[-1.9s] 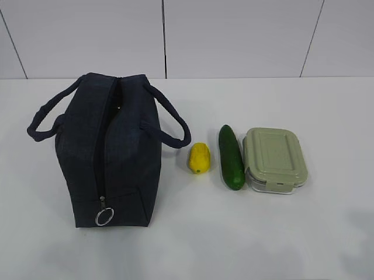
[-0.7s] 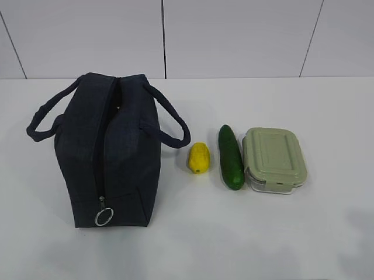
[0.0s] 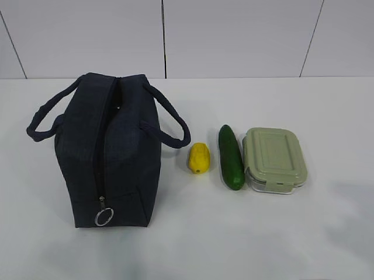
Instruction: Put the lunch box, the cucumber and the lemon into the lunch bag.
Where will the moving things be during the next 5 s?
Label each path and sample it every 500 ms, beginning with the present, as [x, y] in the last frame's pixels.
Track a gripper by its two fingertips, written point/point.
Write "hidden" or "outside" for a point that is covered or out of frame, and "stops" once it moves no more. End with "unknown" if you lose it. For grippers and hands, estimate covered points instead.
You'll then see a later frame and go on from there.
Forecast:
robot's right gripper: outside outside [342, 156]/[363, 162] [319, 146]/[332, 158] [324, 143]/[334, 157] [323, 140]/[333, 155] [322, 126]/[338, 146] [313, 134]/[328, 153] [301, 144]/[315, 162] [291, 146]/[303, 162] [285, 147]/[296, 163]

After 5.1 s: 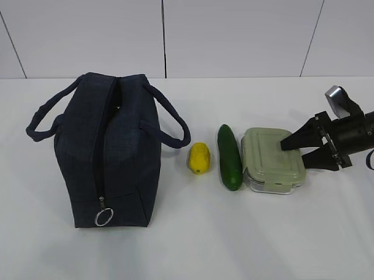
robot's right gripper: [282, 148]/[294, 163] [278, 149]/[290, 164] [278, 150]/[290, 165] [277, 154]/[289, 170] [275, 151]/[286, 167] [275, 151]/[286, 167] [276, 153]/[285, 165] stops

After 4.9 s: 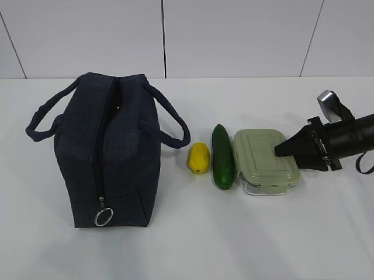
green-lidded lunch box: [266, 162] [266, 162] [266, 162] [266, 160] [269, 161] [271, 158] [274, 151] [278, 134] [283, 109] [280, 78] [242, 68]
robot's left gripper: outside outside outside outside outside outside outside outside outside outside [24, 100]/[40, 94]
robot's right gripper: [277, 154]/[284, 164] [277, 154]/[284, 164] [277, 154]/[284, 164] [277, 153]/[284, 164] [279, 154]/[287, 164] [282, 151]/[291, 161] [284, 146]/[292, 156] [289, 126]/[297, 137] [295, 101]/[304, 114] [295, 67]/[302, 84] [253, 60]/[260, 78]

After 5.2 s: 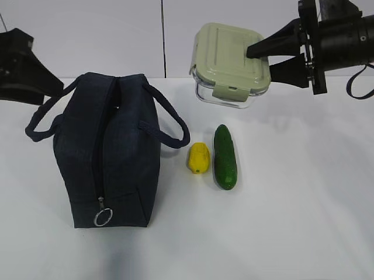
navy lunch bag: [108, 150] [108, 148] [111, 133] [125, 121] [138, 109] [145, 101] [127, 113] [119, 117] [117, 130] [117, 134] [117, 136]
green-lidded lunch box: [230, 65] [214, 64] [203, 58] [192, 69] [181, 80] [168, 92] [146, 105] [131, 113] [127, 126] [126, 133] [122, 139]
robot's left gripper: [43, 97]/[59, 90] [71, 125]/[80, 122] [94, 97]/[94, 96] [134, 71]/[135, 70] [148, 37]/[148, 37] [165, 54]/[165, 54] [154, 64]/[155, 64] [145, 73]/[145, 72] [147, 93]/[147, 93] [148, 104]/[148, 104] [148, 108]/[149, 108]
robot's right gripper: [247, 55]/[253, 74] [227, 56]/[234, 75] [221, 48]/[227, 68] [213, 52]/[219, 71] [209, 85]/[216, 102] [175, 85]/[183, 102] [156, 96]/[165, 111] [139, 103]/[147, 118] [138, 117]/[147, 130] [140, 126]/[149, 140] [140, 124]/[151, 140]

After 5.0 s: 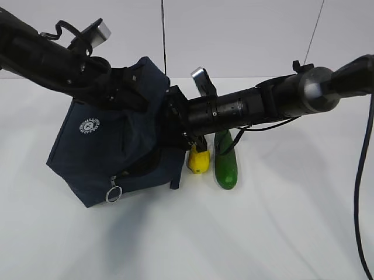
navy lunch bag: [117, 136] [116, 136] [113, 134] [111, 134] [109, 134] stops
green-lidded lunch box: [121, 140] [118, 145] [117, 145] [117, 144] [116, 144] [116, 144] [116, 144] [115, 145] stops
green cucumber: [225, 157] [225, 157] [225, 157] [225, 157] [225, 157] [225, 157] [225, 157] [225, 157] [229, 158] [223, 152] [205, 138]
robot's left gripper: [148, 108]/[149, 108] [149, 108]/[149, 108] [133, 105]/[133, 105] [126, 105]/[126, 105] [116, 104]/[117, 104] [116, 105]/[116, 104] [116, 105]/[116, 105] [117, 106]/[117, 106] stops
robot's right gripper: [139, 123]/[150, 139] [136, 120]/[147, 138] [136, 121]/[148, 137] [154, 118]/[172, 127] [202, 117]/[225, 121] [216, 119]/[239, 120] [219, 136]/[244, 138] [216, 147]/[241, 148] [216, 155]/[240, 156] [216, 159]/[237, 160] [221, 159]/[237, 160]

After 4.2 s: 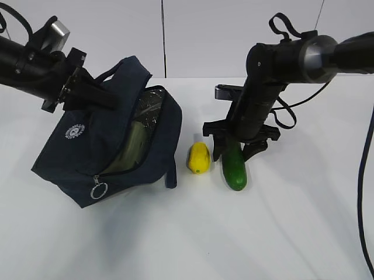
navy lunch bag: [109, 134] [108, 135] [107, 136] [106, 136] [107, 134] [107, 134] [106, 134] [102, 133] [96, 132] stops
green-lidded lunch box: [115, 145] [114, 147] [113, 148] [113, 148] [114, 146] [114, 146] [113, 146] [107, 146] [99, 146] stops
green cucumber: [233, 159] [214, 145] [196, 131] [176, 116] [153, 106] [148, 120] [143, 135] [133, 142] [121, 140] hidden hidden
robot's left gripper: [117, 106]/[117, 106] [117, 107]/[117, 107] [115, 107]/[115, 107] [116, 104]/[116, 104] [121, 92]/[121, 92] [121, 90]/[122, 90] [121, 90]/[121, 90] [90, 98]/[90, 98] [71, 103]/[71, 103] stops
robot's right gripper: [215, 158]/[240, 159] [220, 160]/[235, 161] [217, 147]/[233, 147] [162, 113]/[175, 121] [138, 99]/[151, 110] [128, 98]/[146, 111] [130, 103]/[151, 117] [148, 117]/[169, 126] [177, 131]/[199, 134] [184, 137]/[209, 139] [186, 159]/[212, 162]

